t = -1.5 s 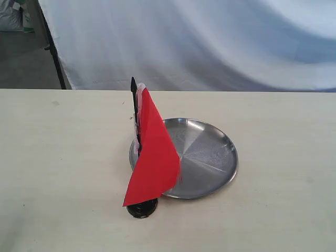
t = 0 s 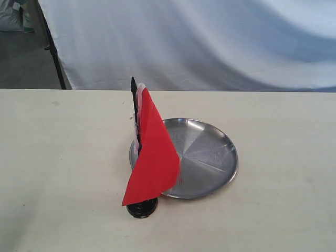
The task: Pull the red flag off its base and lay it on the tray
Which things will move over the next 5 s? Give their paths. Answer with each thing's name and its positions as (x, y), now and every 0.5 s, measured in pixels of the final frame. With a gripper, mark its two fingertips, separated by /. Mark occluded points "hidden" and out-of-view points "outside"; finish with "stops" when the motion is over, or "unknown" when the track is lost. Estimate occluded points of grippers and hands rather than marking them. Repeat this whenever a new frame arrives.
red flag on black pole: (151, 152) (151, 152) (151, 152) (151, 152) (151, 152) (151, 152) (151, 152) (151, 152) (152, 150) (151, 146) (147, 140)
robot's left gripper: outside outside (49, 149)/(49, 149) (67, 166)/(67, 166) (73, 176)/(73, 176) (77, 172)/(77, 172) (112, 158)/(127, 181) (111, 161)/(130, 184) (124, 168)/(143, 185) (135, 160)/(149, 172) (144, 165)/(145, 166)

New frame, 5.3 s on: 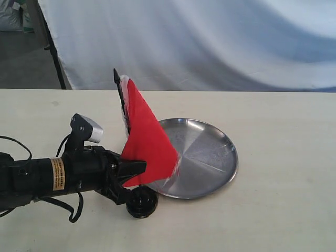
red flag on black pole: (145, 139) (156, 101) (169, 116) (183, 131) (196, 145) (194, 148) (200, 157) stops
robot's left gripper: (145, 164)/(146, 165) (161, 128)/(162, 129) (174, 119)/(175, 119) (204, 141)/(205, 141) (197, 159)/(199, 158) (189, 158)/(190, 158) (181, 162)/(194, 156) (182, 155)/(197, 147) (194, 123)/(206, 120) (204, 135)/(204, 135) (226, 72)/(226, 72)

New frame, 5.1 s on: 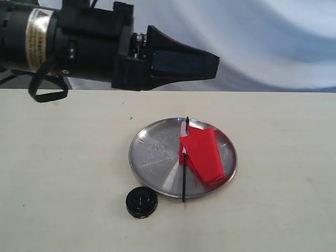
robot's left gripper: (217, 65)/(217, 65) (131, 104)/(131, 104) (85, 155)/(85, 155) (63, 186)/(63, 186) (56, 187)/(56, 187) (45, 213)/(45, 213) (8, 200)/(8, 200) outside outside outside outside

